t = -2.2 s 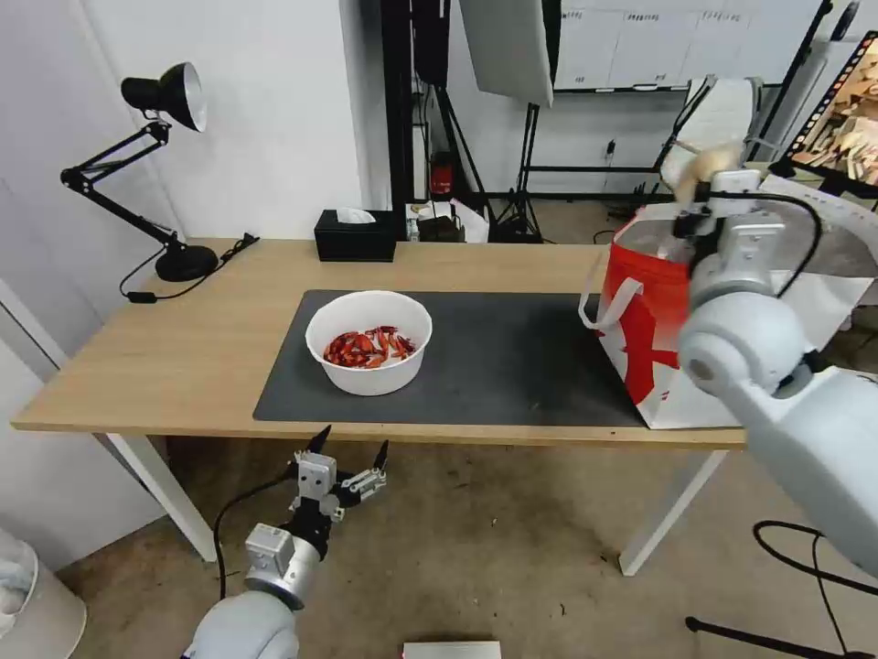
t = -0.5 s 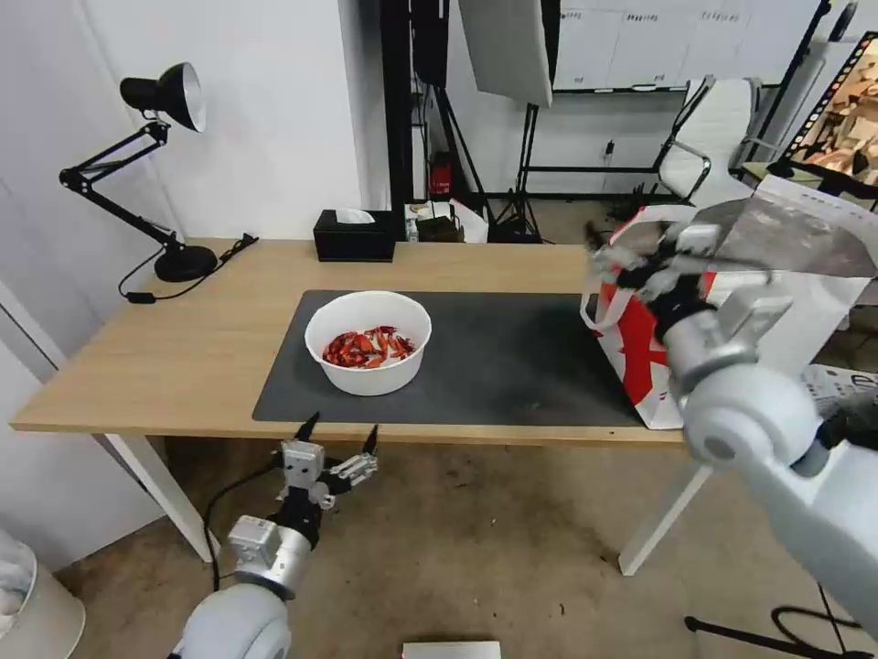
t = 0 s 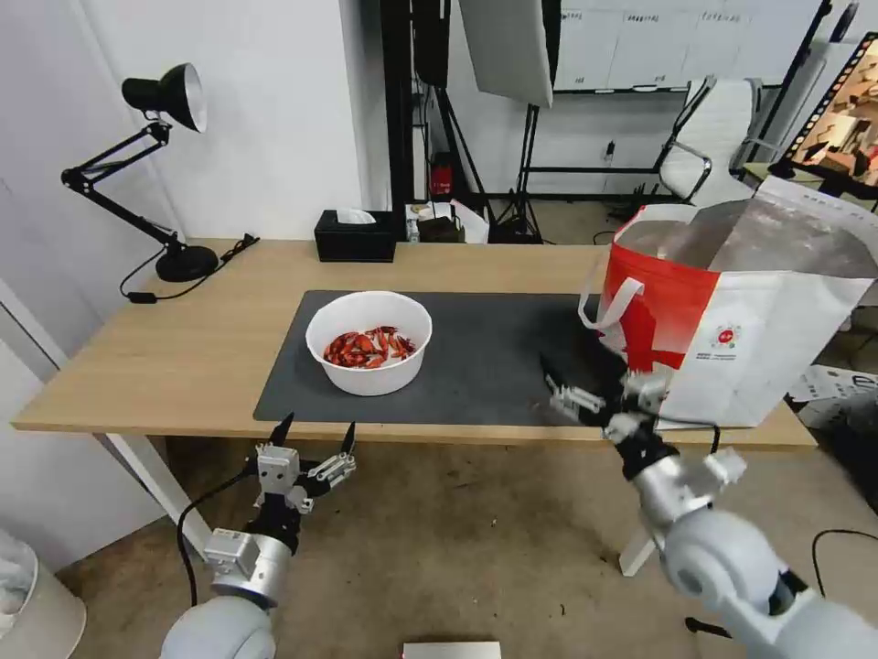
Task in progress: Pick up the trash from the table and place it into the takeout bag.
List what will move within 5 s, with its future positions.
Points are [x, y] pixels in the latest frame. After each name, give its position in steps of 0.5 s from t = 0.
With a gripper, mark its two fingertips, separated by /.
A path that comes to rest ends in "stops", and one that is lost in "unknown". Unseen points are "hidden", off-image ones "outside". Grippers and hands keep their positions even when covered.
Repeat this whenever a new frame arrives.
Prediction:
white bowl with red crayfish shells: [369, 342] [369, 342] [369, 342] [369, 342] [369, 342] [372, 345] [375, 347] [379, 350] [421, 291] [510, 202] [628, 143]
robot's left gripper: [290, 417]/[354, 424] [291, 420]/[354, 428] [292, 422]/[356, 430] [271, 347]/[327, 341] [264, 340]/[313, 328] [292, 342]/[338, 328] [306, 344]/[334, 335] [325, 343]/[329, 342] [347, 277]/[348, 277] [440, 188]/[440, 188] [571, 100]/[571, 100]
robot's right gripper: [597, 342]/[542, 354] [616, 410]/[559, 419] [613, 424]/[556, 429] stops

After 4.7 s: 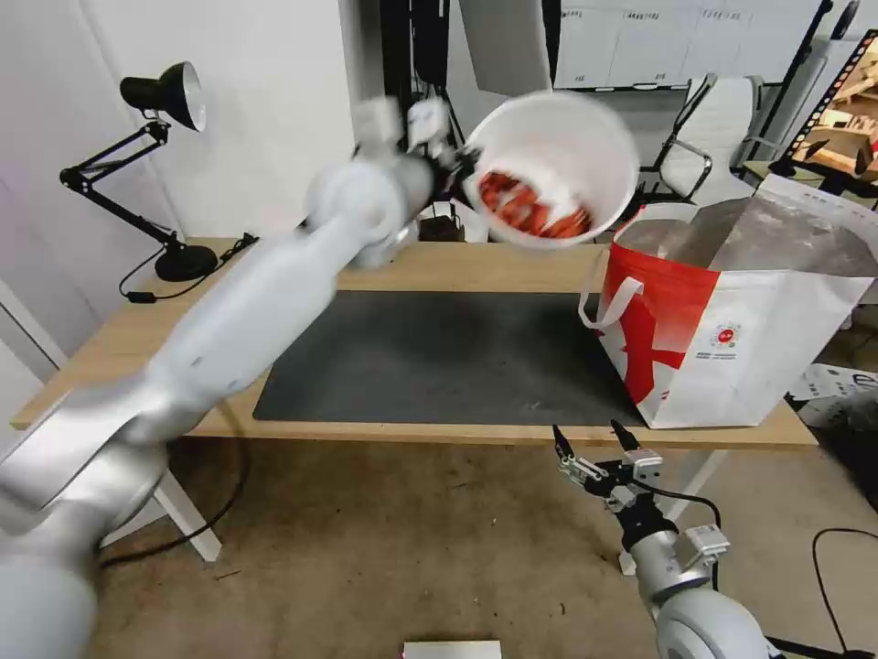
white bowl with red crayfish shells: [550, 170] [680, 125] [690, 174] [723, 210] [737, 232] [726, 266] [716, 288] hidden hidden hidden hidden
robot's left gripper: [488, 140]/[488, 140] [610, 99]/[610, 99] [631, 134]/[631, 134] [670, 166]/[670, 166] [673, 188]/[674, 188] [667, 226]/[667, 226] [658, 233]/[682, 241] [621, 152]/[693, 164] [446, 204]/[510, 219] [309, 334]/[375, 341] [261, 409]/[334, 410]

